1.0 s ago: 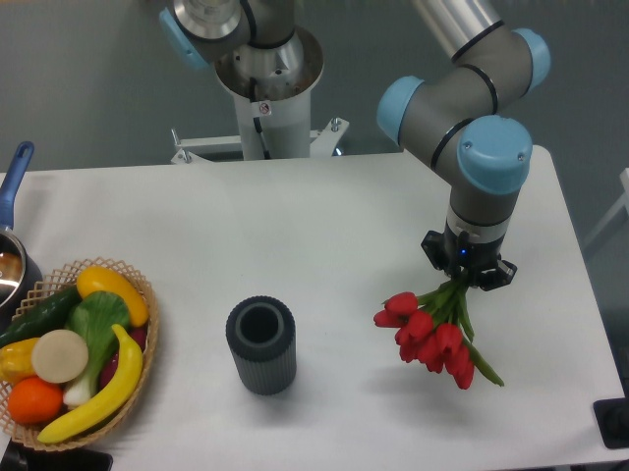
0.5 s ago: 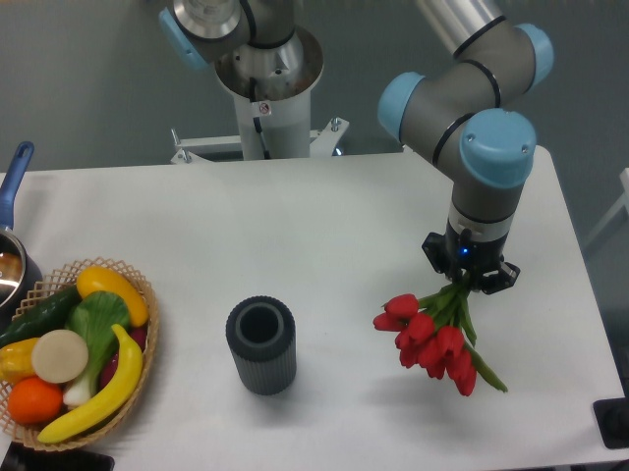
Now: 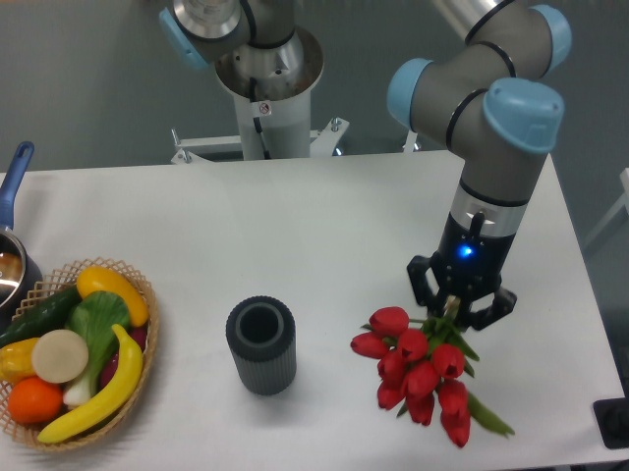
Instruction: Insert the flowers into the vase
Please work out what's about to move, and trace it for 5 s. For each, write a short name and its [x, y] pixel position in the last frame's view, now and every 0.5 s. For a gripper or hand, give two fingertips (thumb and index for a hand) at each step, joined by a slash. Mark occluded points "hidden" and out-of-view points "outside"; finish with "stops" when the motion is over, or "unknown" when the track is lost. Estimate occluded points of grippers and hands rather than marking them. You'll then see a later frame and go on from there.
red tulip bouquet: [422, 370] [371, 359] [314, 292] [279, 260] [263, 247] [255, 252] [248, 267] [253, 288] [251, 313] [252, 324] [253, 326]
gripper: [443, 333]/[443, 333] [363, 364]/[363, 364] [290, 322]/[289, 321] [249, 310]/[247, 306] [243, 287]/[241, 284] [243, 299]/[240, 295] [239, 309]/[232, 299] [248, 330]/[239, 316] [269, 339]/[242, 303] [288, 337]/[249, 288] [329, 302]/[284, 258]

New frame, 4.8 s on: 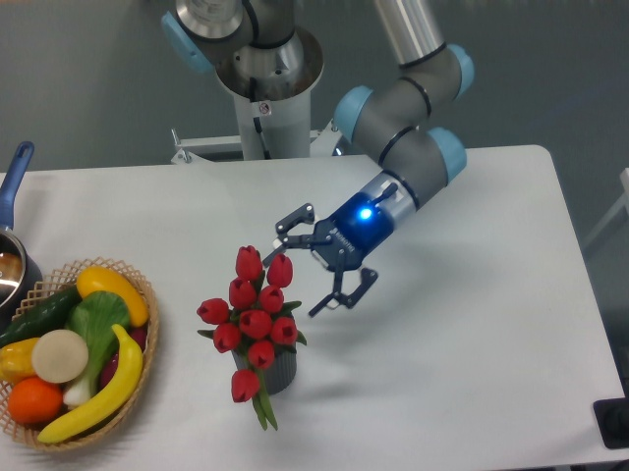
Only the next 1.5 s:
red tulip bouquet: [253, 326] [253, 326] [253, 326] [232, 245]
dark gray ribbed vase: [261, 345] [261, 345] [261, 345] [238, 275]
human hand: outside outside [223, 392]/[298, 362] [217, 309]/[274, 286]
gripper: [305, 315]/[263, 268] [396, 277]/[345, 244] [466, 275]/[413, 251] [479, 284]/[430, 258]

